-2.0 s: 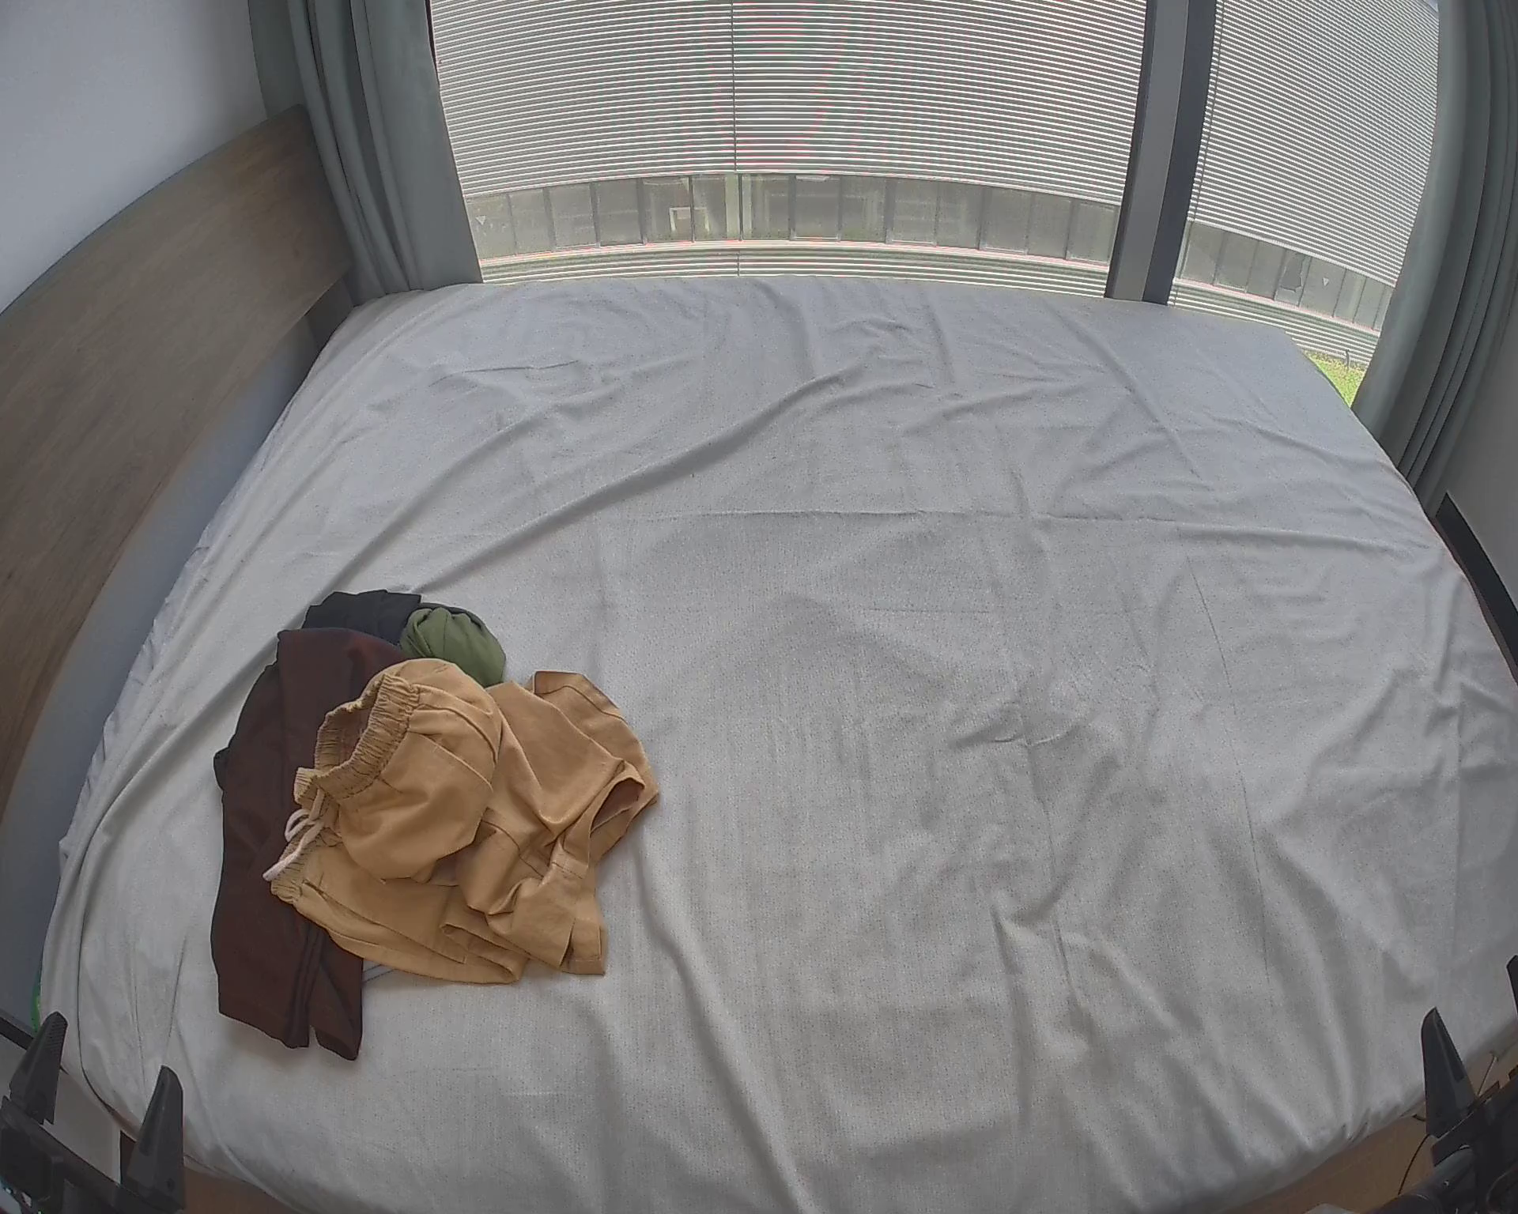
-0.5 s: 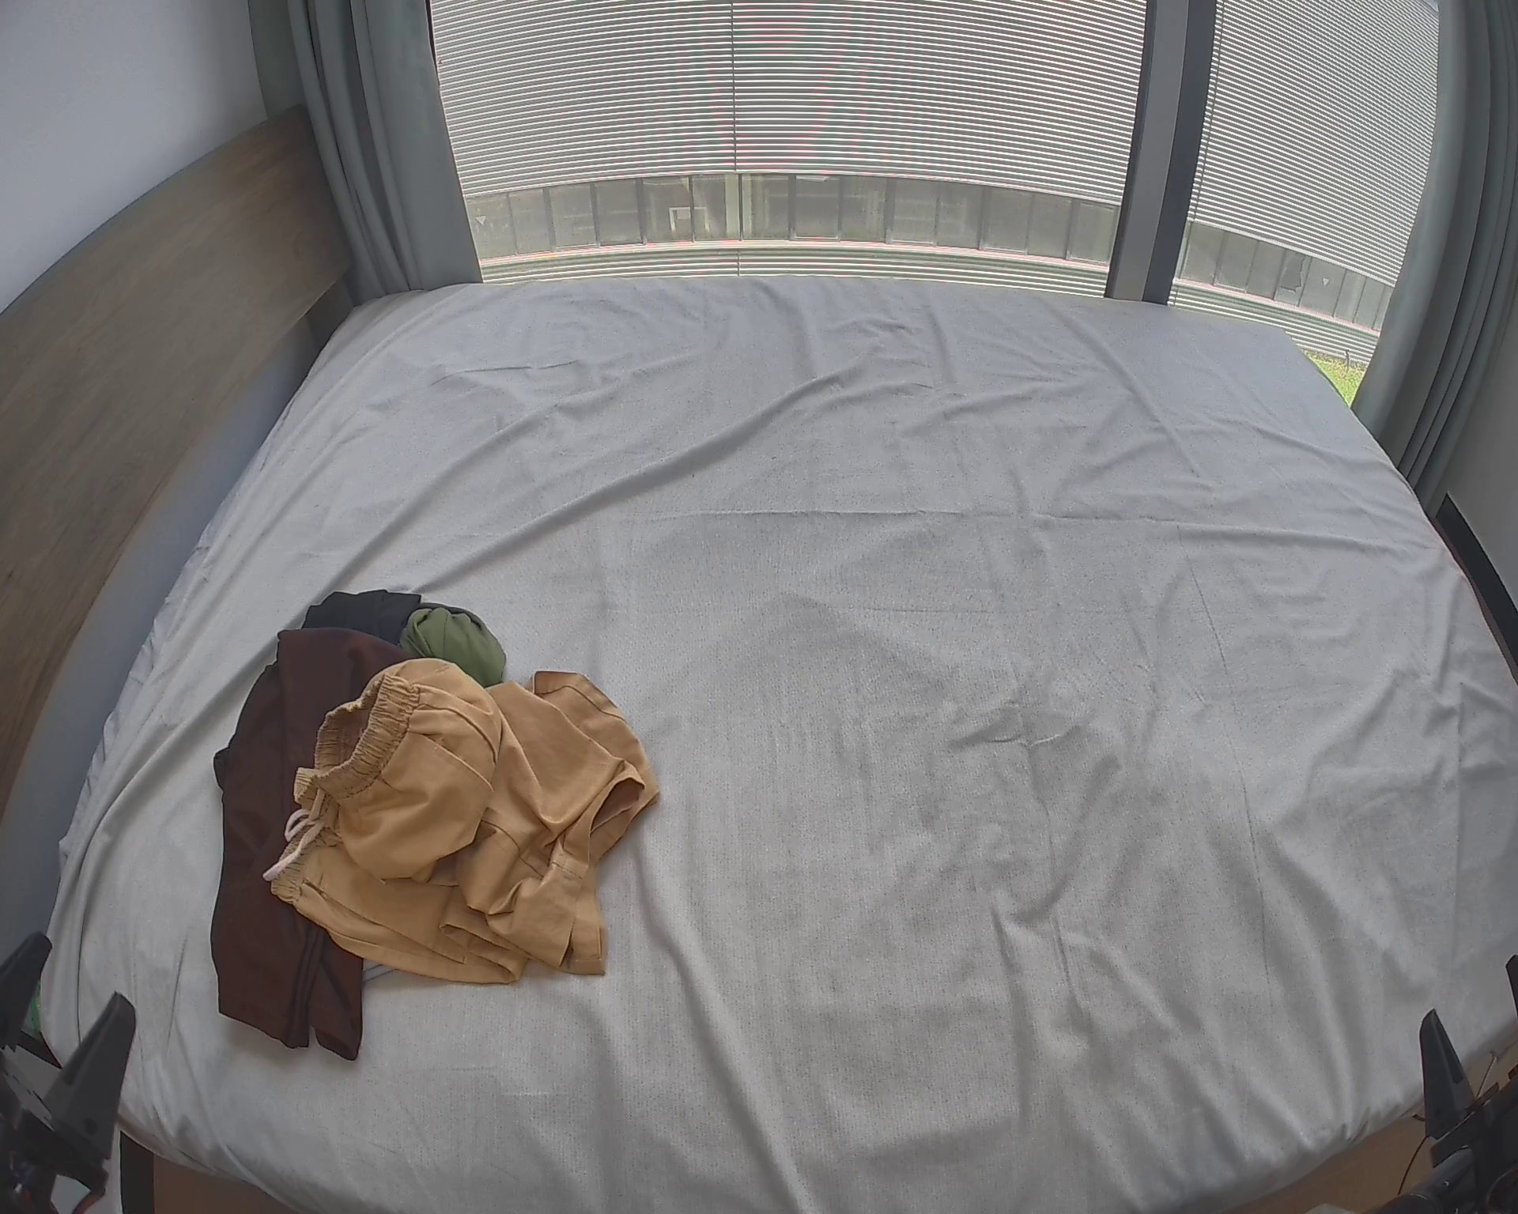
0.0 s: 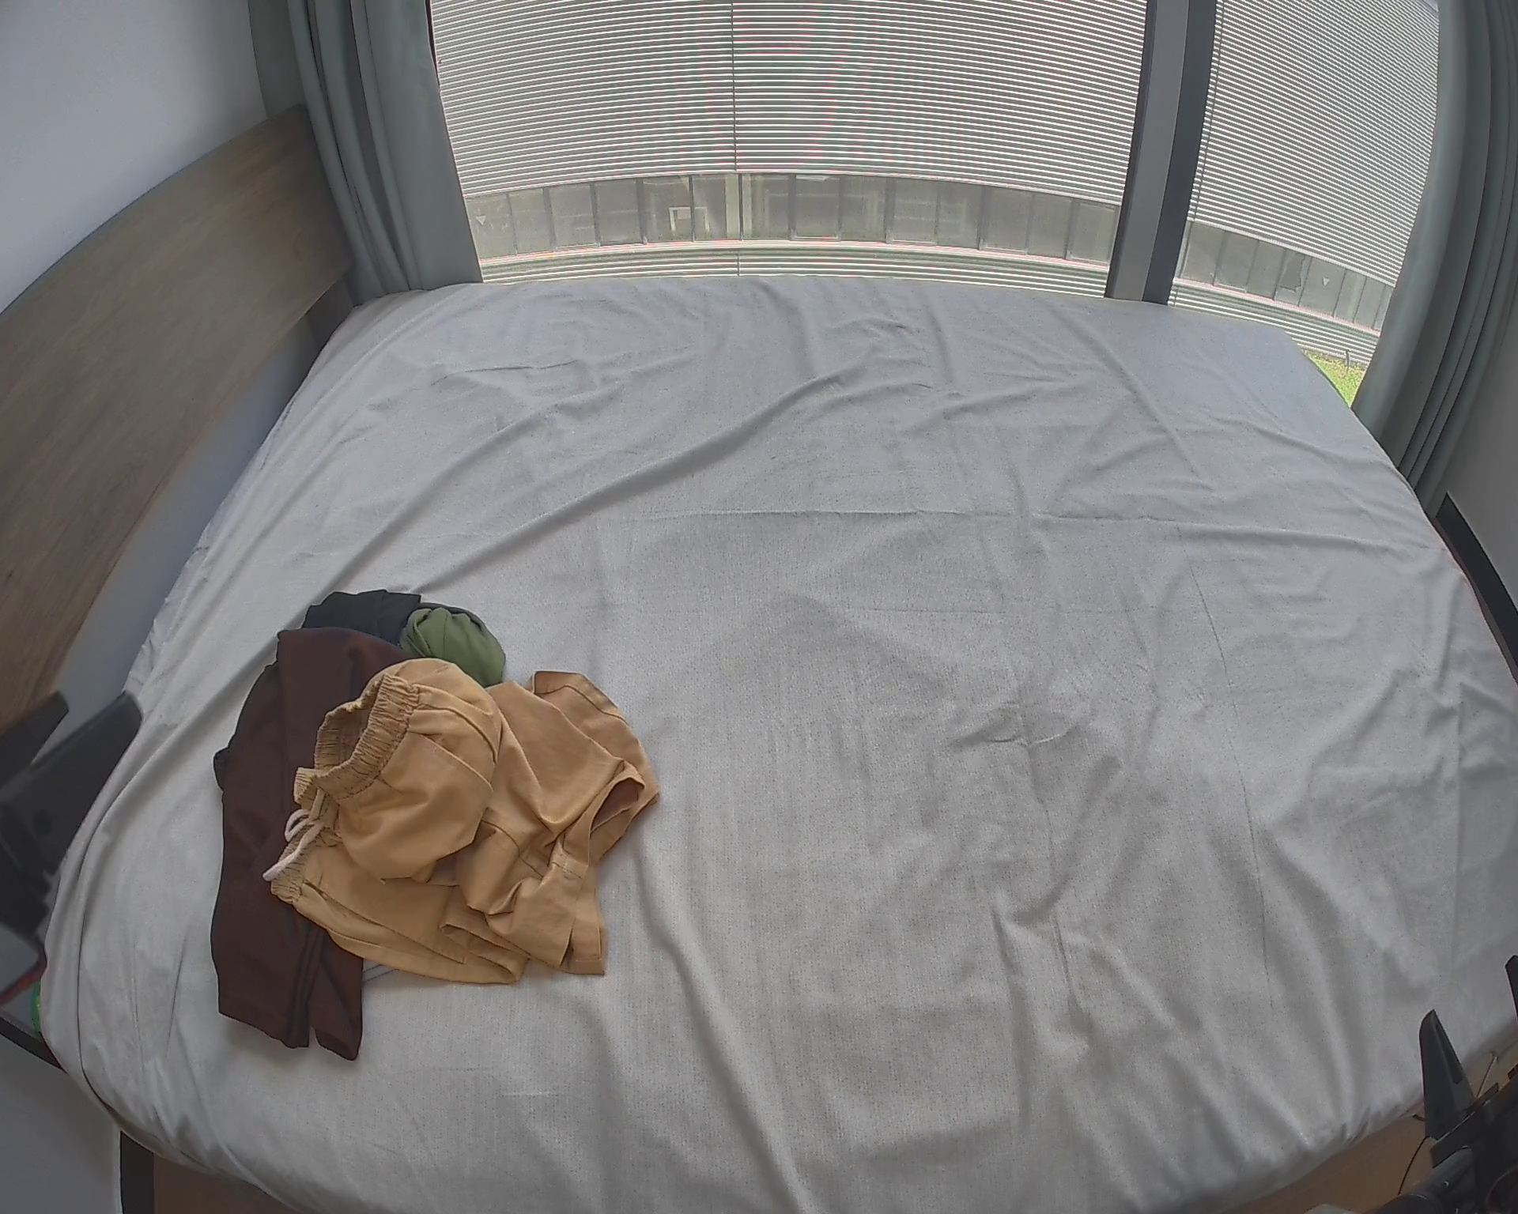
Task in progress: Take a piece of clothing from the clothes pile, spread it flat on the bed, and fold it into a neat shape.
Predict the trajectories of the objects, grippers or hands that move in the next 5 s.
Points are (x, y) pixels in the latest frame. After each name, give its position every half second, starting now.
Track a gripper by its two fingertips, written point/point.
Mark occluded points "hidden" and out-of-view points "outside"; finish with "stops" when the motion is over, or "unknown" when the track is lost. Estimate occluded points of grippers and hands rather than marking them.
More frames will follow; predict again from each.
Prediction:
robot's left gripper: (61, 702)/(127, 709) (204, 579)/(295, 561) (273, 627)/(359, 606) (318, 682)/(399, 659) (338, 712)/(413, 689) (373, 720)/(443, 700) (401, 727)/(466, 716) (419, 728)/(483, 723) (450, 732)/(453, 732) (454, 714)/(457, 714) (466, 668)/(469, 668)

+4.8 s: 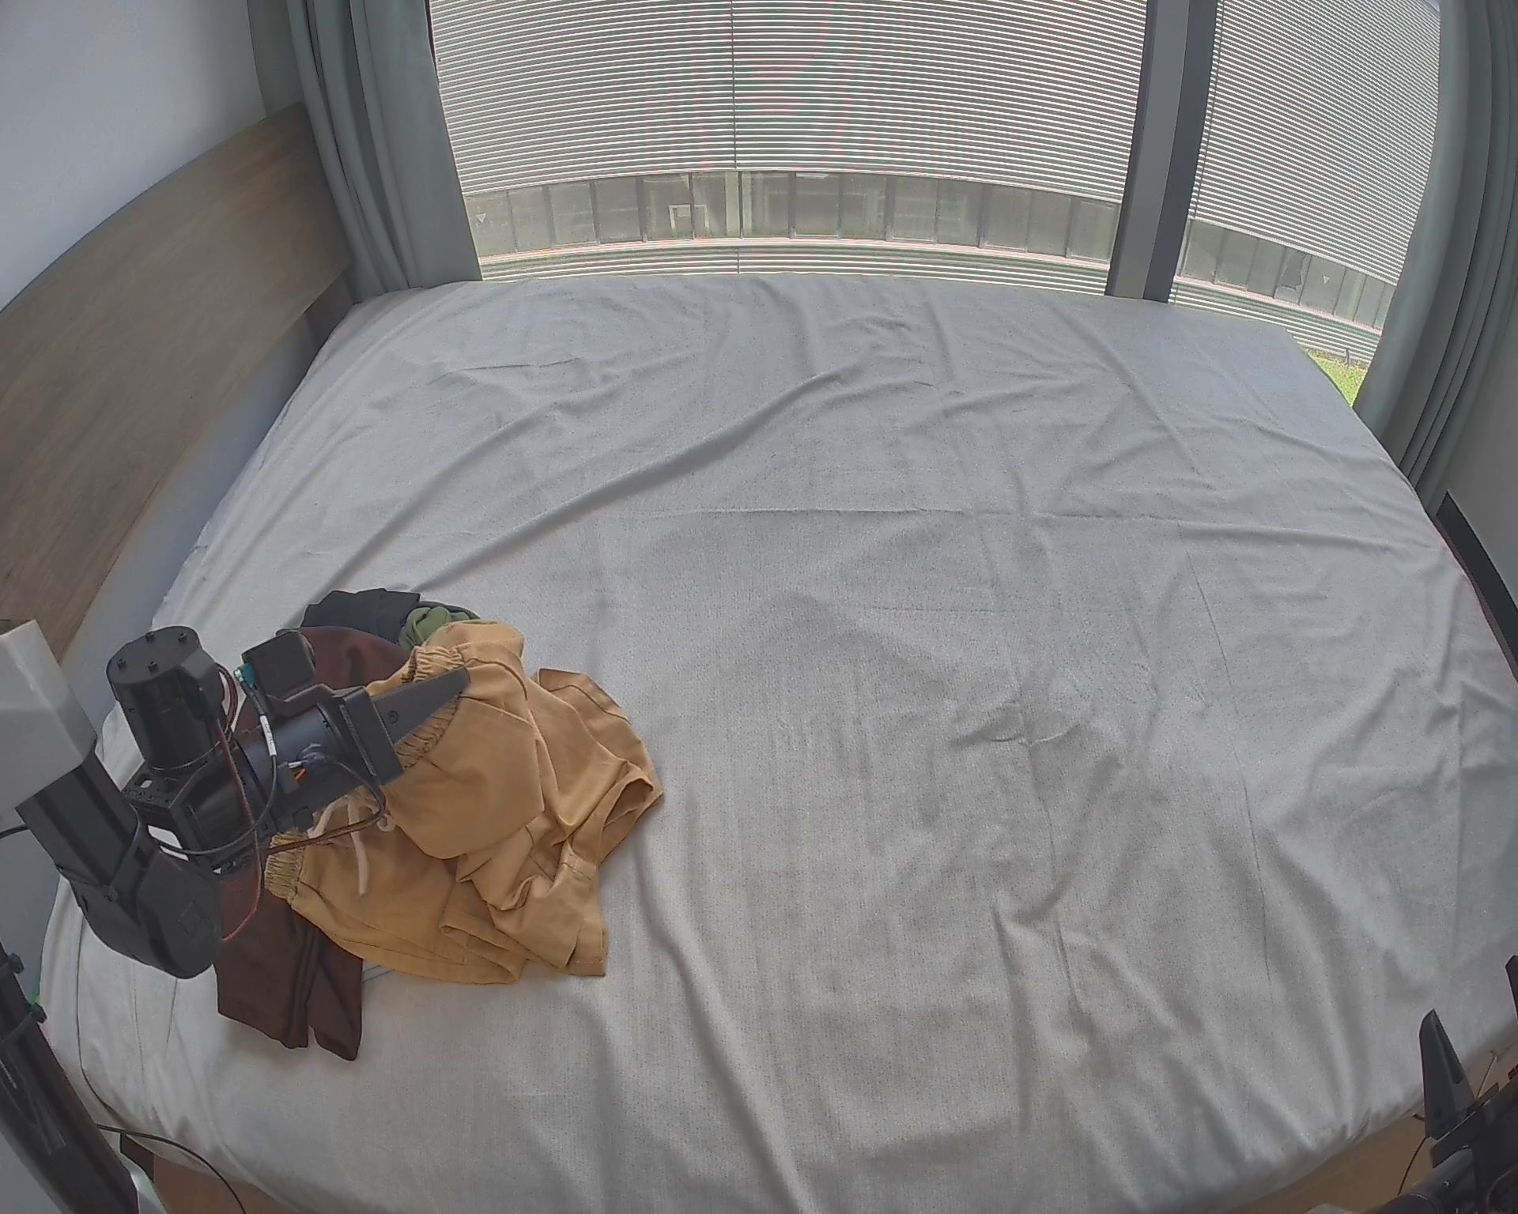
tan drawstring shorts: (472, 813) (478, 801) (490, 790) (531, 768) (615, 743) (707, 718) (786, 687) (817, 638) (806, 638) (785, 650) (763, 662)
robot's left gripper: (459, 674)/(462, 674) (480, 633)/(483, 633) (502, 602)/(505, 601) (554, 568)/(557, 566) (628, 516)/(631, 513) (710, 434)/(712, 430) (790, 309)/(793, 303) (819, 272)/(822, 266) (857, 170)/(860, 163) (846, 117)/(849, 109) (748, 316)/(750, 311)

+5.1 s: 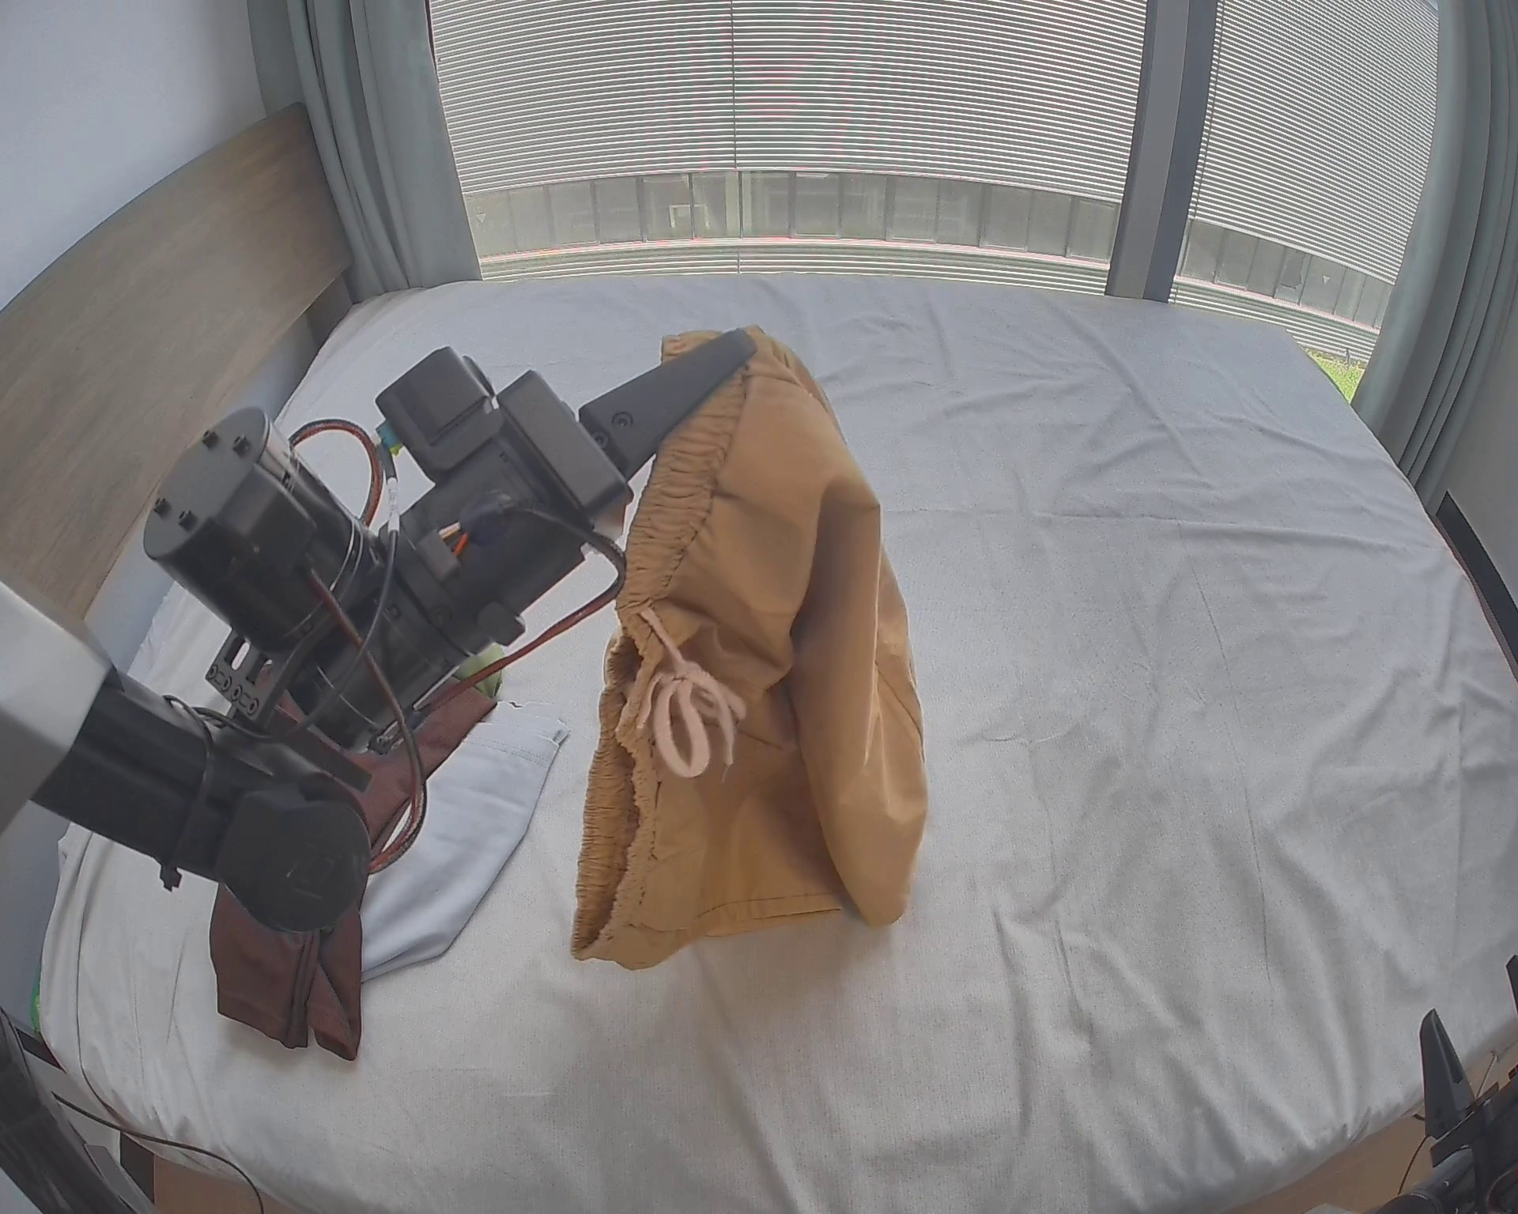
tan drawstring shorts: (759, 664) (742, 676) (740, 664) (732, 642) (721, 627) (709, 621) (697, 617) (694, 615) (689, 612) (687, 606) (717, 601)
robot's left gripper: (737, 342)/(740, 337) (714, 370)/(717, 366) (701, 343)/(703, 339) (683, 287)/(685, 283) (666, 264)/(668, 259) (646, 250)/(648, 246) (632, 249)/(635, 244) (632, 244)/(633, 239) (624, 234)/(626, 229) stops
robot's right gripper: (1437, 1006)/(1515, 955) (1438, 1005)/(1515, 956) outside (1383, 758)/(1422, 733) (1075, 763)/(1156, 747) (914, 836)/(1002, 819) (823, 853)/(912, 848) (782, 864)/(870, 861) (746, 851)/(832, 856) (778, 850)/(783, 850) (830, 813)/(834, 814)

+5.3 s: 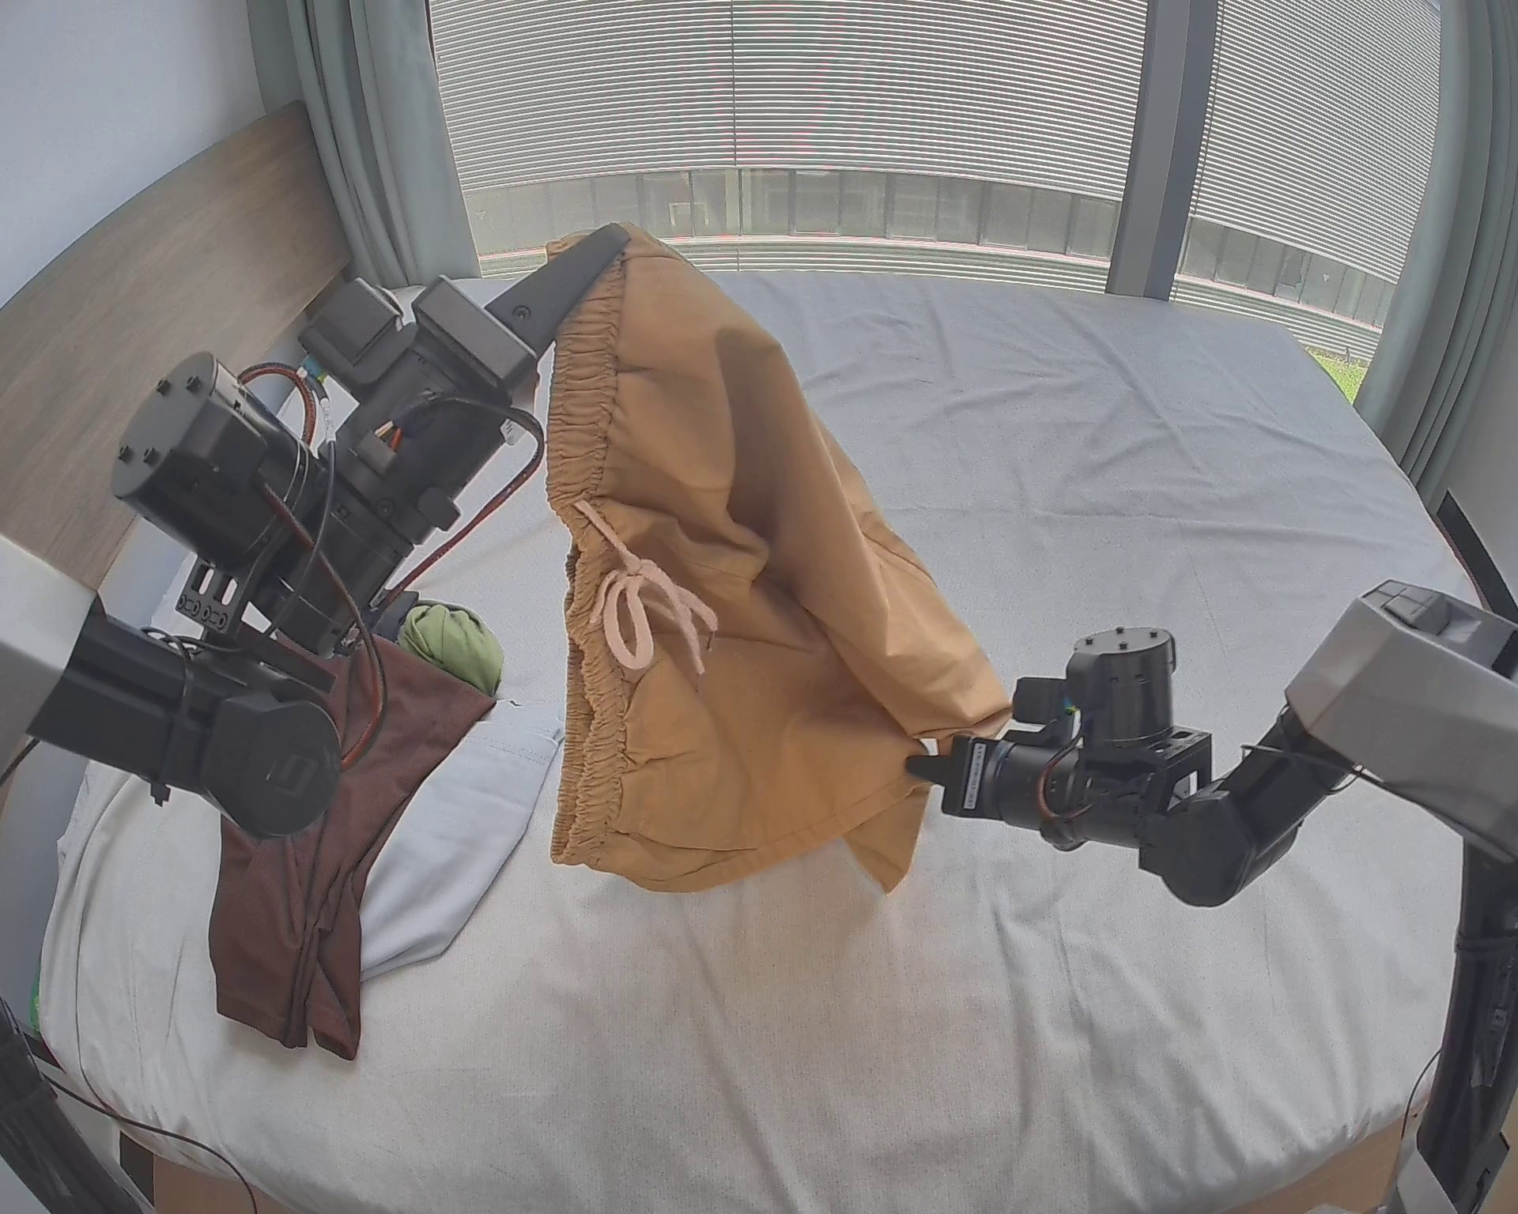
tan drawstring shorts: (735, 598) (793, 588) (847, 586) (789, 631) (741, 668) (686, 675) (662, 670) (662, 667) (680, 672) (709, 683) (771, 711)
robot's left gripper: (613, 237)/(615, 232) (628, 233)/(630, 228) (659, 228)/(661, 222) (639, 293)/(641, 288) (561, 352)/(563, 348) (513, 347)/(514, 343) (504, 331)/(505, 327) (522, 328)/(524, 324) (531, 338)/(532, 333) (563, 350)/(565, 346) (601, 375)/(603, 371)
robot's right gripper: (908, 757)/(913, 758) (1009, 700)/(1013, 700) (1087, 654)/(1092, 655) (1046, 700)/(1051, 701) (958, 823)/(963, 823) (920, 846)/(985, 838) (929, 817)/(1007, 812) (878, 828)/(955, 820) (902, 835)/(906, 835) (962, 832)/(966, 831) (1048, 855)/(1052, 854)

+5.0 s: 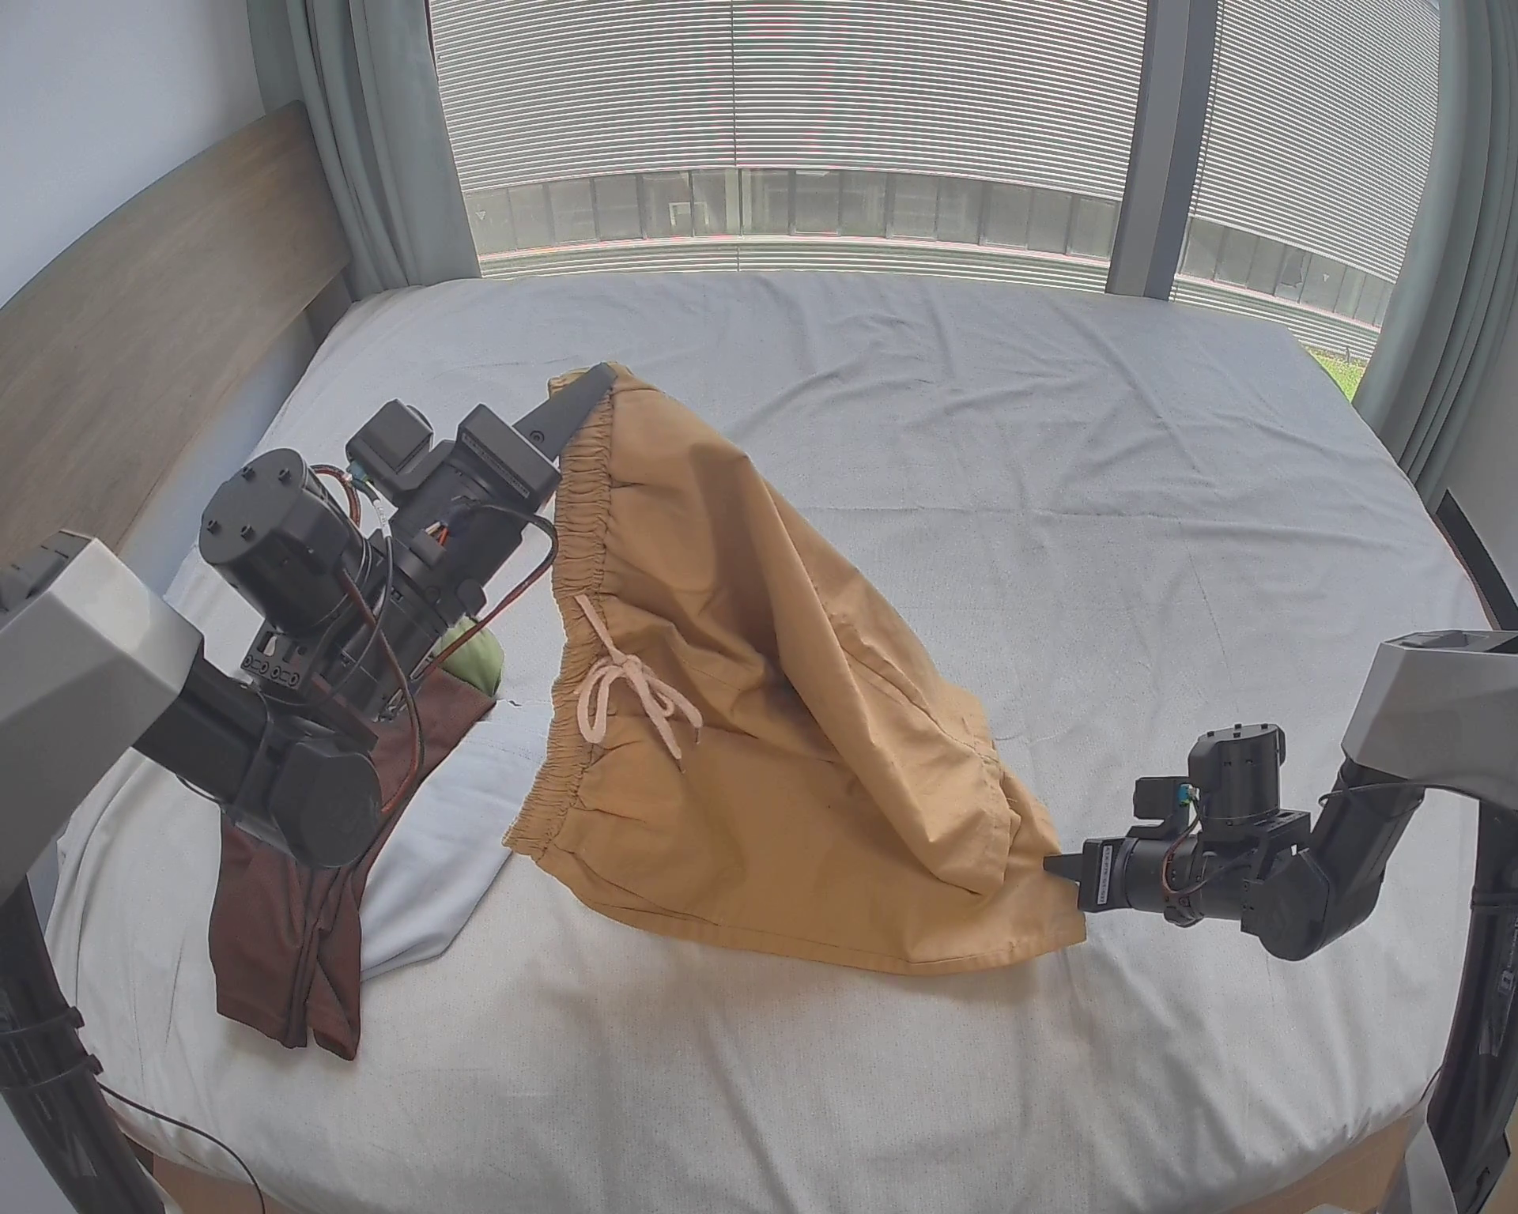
tan drawstring shorts: (771, 711) (733, 723) (716, 723) (716, 723) (719, 724) (728, 727) stops
robot's left gripper: (601, 375)/(603, 371) (561, 385)/(564, 381) (549, 383)/(551, 379) (550, 384)/(552, 380) (556, 390)/(558, 386) (557, 399)/(559, 395) (572, 415)/(575, 411) (576, 420)/(578, 417) (576, 420)/(579, 416) (575, 424)/(578, 421) (577, 437)/(579, 434)
robot's right gripper: (1048, 855)/(1052, 854) (1008, 888)/(1012, 888) (981, 895)/(990, 893) (926, 771)/(992, 787) (953, 761)/(956, 762) (1015, 763)/(1018, 765) (997, 738)/(1046, 755) (915, 741)/(984, 757) (898, 779)/(968, 793) (877, 751)/(935, 780) (892, 728)/(938, 763)

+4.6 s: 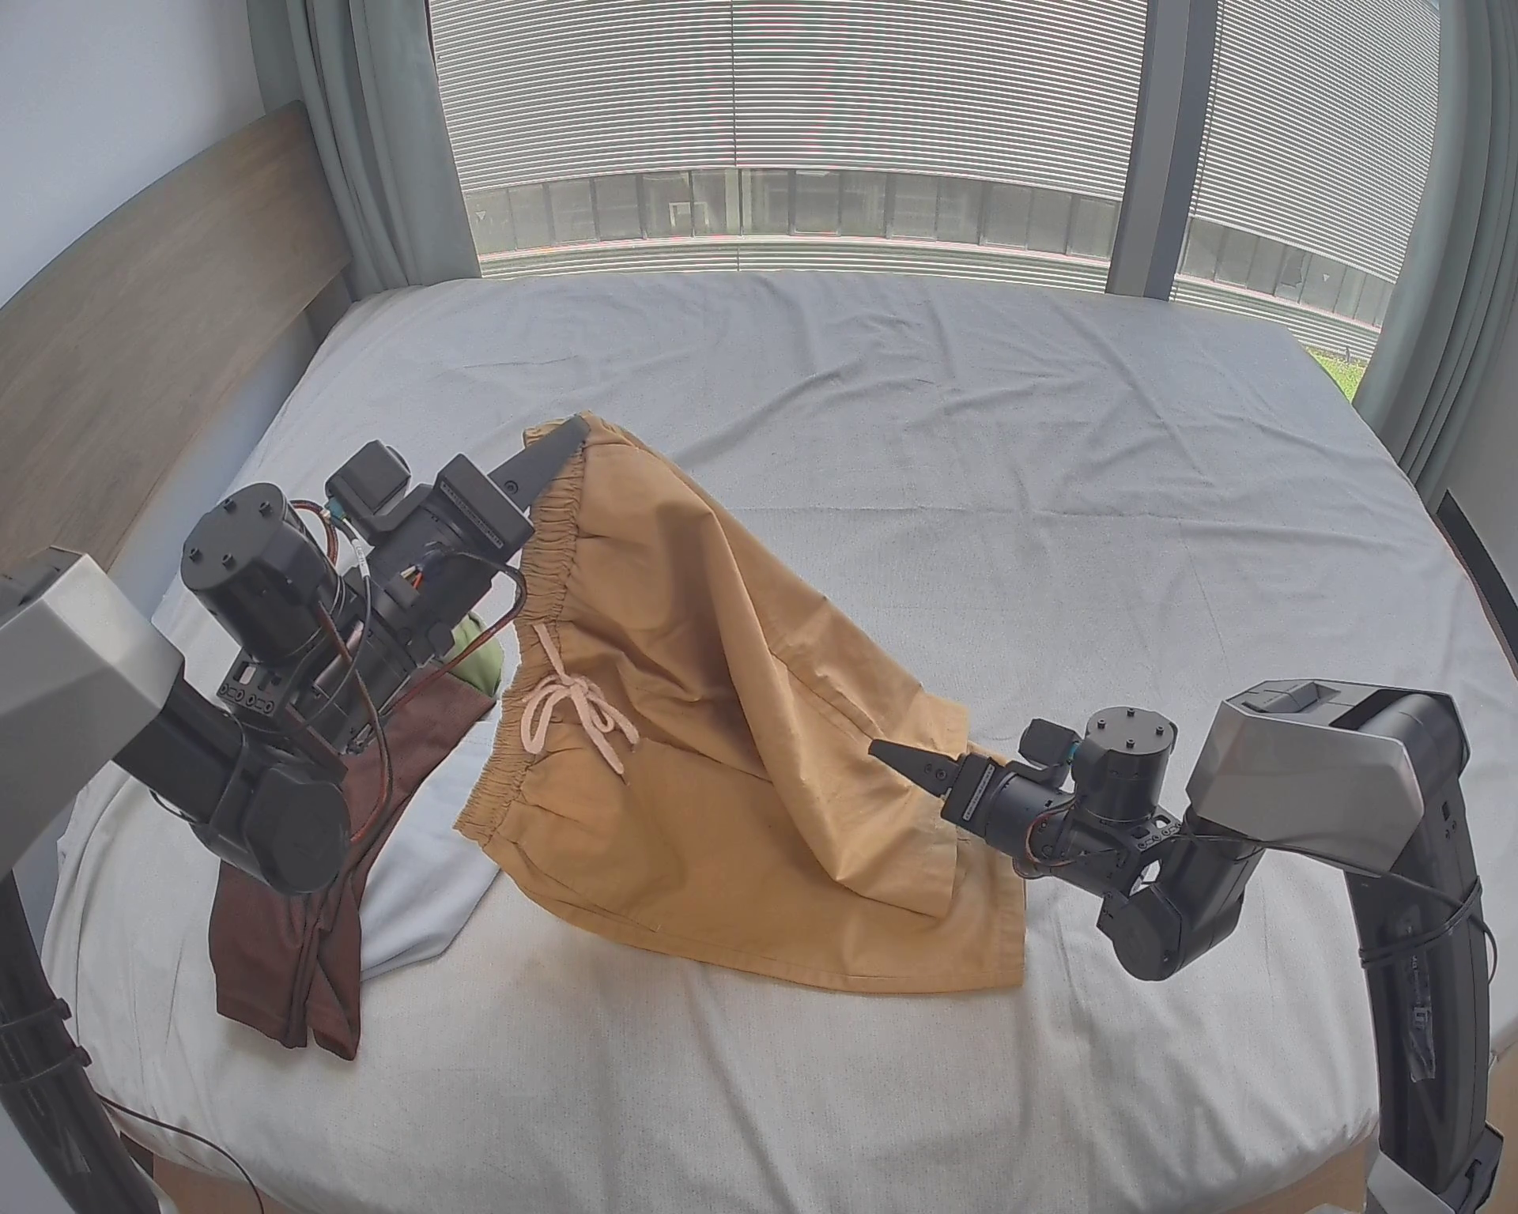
tan drawstring shorts: (735, 735) (735, 736) (735, 737) (735, 733) (735, 725) (745, 722) (755, 721) stops
robot's left gripper: (575, 427)/(578, 424) (578, 437)/(581, 433) (582, 435)/(585, 432) (577, 428)/(580, 424) (540, 408)/(543, 405) (493, 473)/(496, 471) (456, 495)/(459, 493) (439, 518)/(441, 516) (431, 531)/(434, 530) (430, 544)/(434, 543) (429, 543)/(432, 542)
robot's right gripper: (877, 741)/(932, 773) (891, 727)/(936, 763) (880, 732)/(919, 764) (907, 733)/(909, 734) (968, 633)/(969, 635) (1027, 573)/(1028, 575) (1037, 556)/(1038, 559) (1051, 537)/(1052, 539) (1063, 527)/(1064, 530) (1073, 521)/(1075, 523) (1078, 512)/(1080, 514)

